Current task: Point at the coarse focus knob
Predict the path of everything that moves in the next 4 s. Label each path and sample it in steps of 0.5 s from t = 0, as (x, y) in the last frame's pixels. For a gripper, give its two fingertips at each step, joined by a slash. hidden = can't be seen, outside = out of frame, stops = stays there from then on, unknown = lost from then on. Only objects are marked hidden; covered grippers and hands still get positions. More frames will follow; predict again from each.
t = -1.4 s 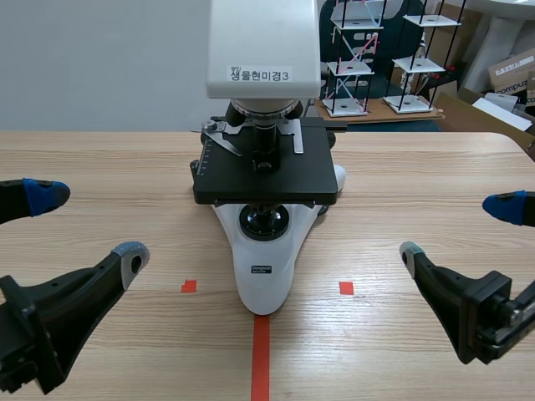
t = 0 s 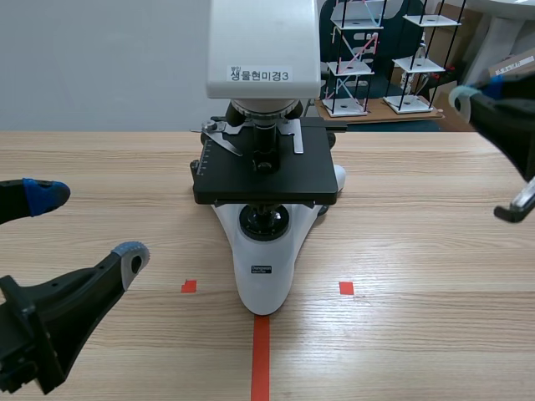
robot's right gripper: (475, 99)/(476, 99) (424, 50)/(425, 49) (373, 49)/(373, 49) (343, 67)/(343, 66) (345, 71)/(346, 71) stops

